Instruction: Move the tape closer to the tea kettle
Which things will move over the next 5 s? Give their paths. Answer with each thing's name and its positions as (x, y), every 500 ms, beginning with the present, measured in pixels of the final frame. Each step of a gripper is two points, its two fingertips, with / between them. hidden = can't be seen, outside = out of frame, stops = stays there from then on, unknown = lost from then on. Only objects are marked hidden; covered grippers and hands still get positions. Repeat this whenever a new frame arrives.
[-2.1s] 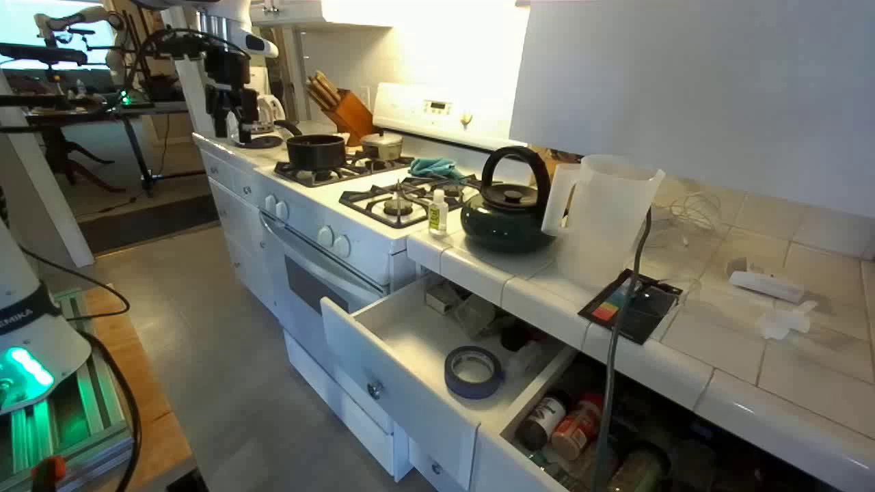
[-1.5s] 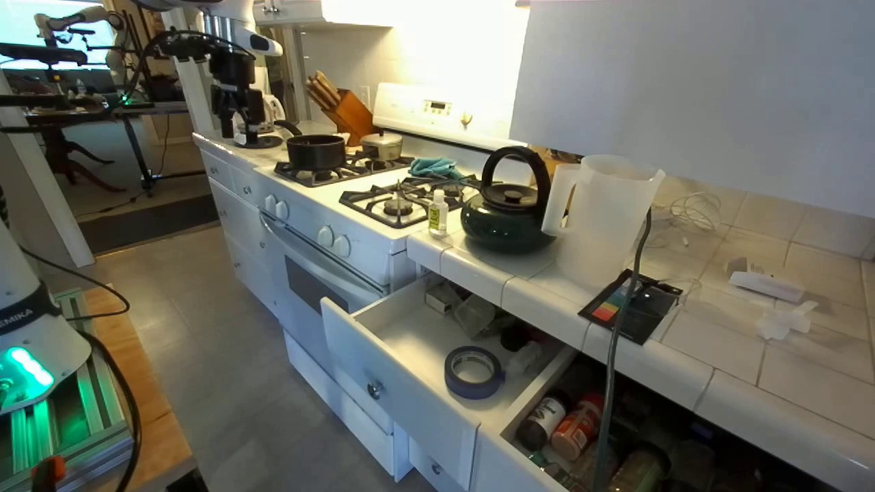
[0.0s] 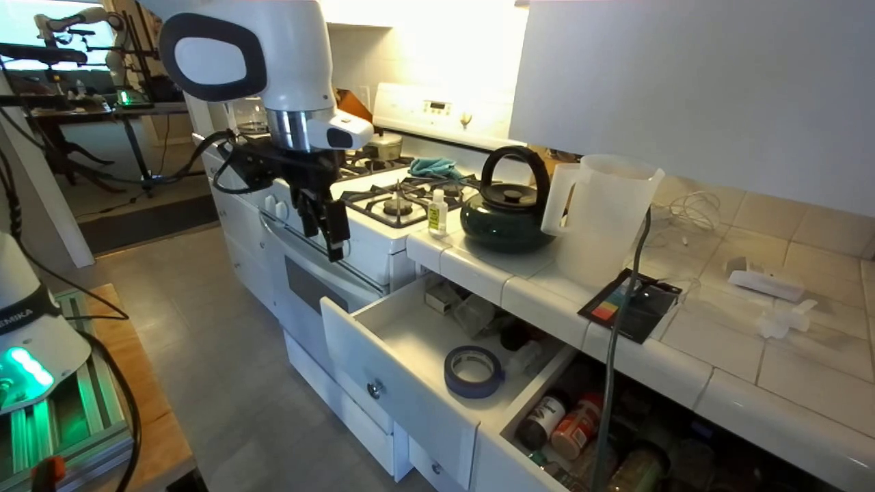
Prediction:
gripper: (336, 259)/(314, 237) (360, 264)/(335, 247) (415, 294)/(382, 280) (452, 337)/(416, 317) (460, 337)/(424, 318) (466, 349)/(431, 330) (466, 369)/(433, 347) (482, 364)/(446, 347) (477, 361)/(442, 345) (469, 370)/(444, 358) (460, 368)/(452, 364)

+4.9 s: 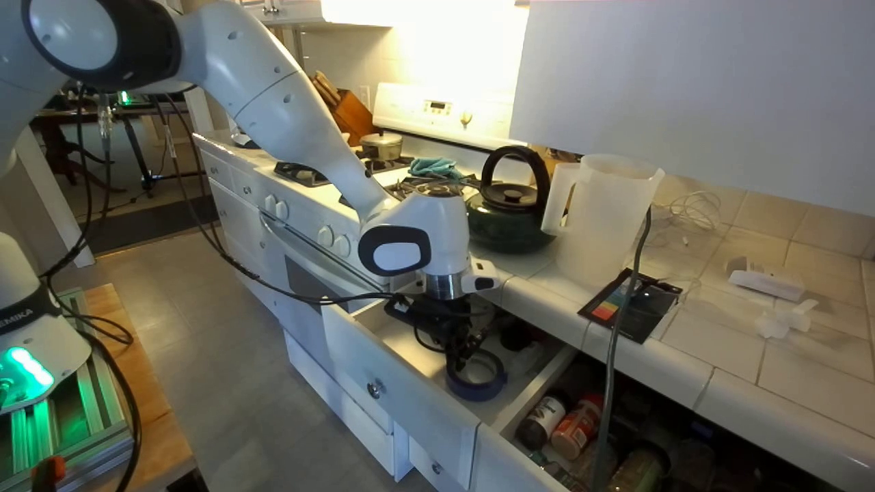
blue tape roll: (476, 374) (479, 374) (481, 353) (470, 318) (465, 260) (475, 214) (461, 172) (453, 178) (448, 184) (454, 187) (447, 186)
gripper: (461, 368)/(451, 364) (464, 370)/(457, 367) (469, 348)/(463, 344) (461, 316)/(456, 312) (457, 258)/(452, 255) (469, 213)/(464, 211) (452, 172)/(447, 171) (427, 158)/(421, 155) (438, 184)/(432, 182) (442, 187)/(436, 185) (433, 187)/(426, 186)

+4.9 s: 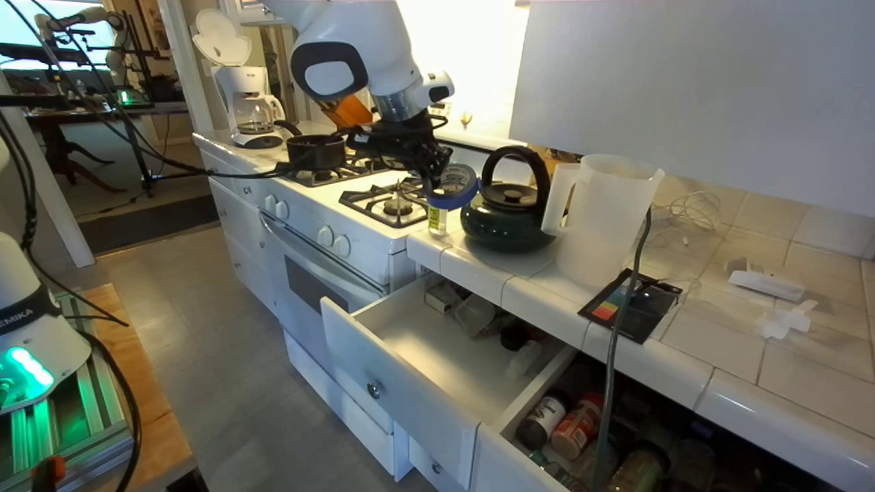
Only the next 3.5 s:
blue tape roll: (450, 186) (440, 186) (438, 197) (436, 209) (435, 221) stops
gripper: (437, 187)/(430, 186) (425, 188)/(418, 188) (420, 197)/(413, 196) (421, 213)/(414, 213) (421, 224)/(411, 224) (439, 216)/(409, 217) (429, 196)/(390, 194) (444, 199)/(405, 190)

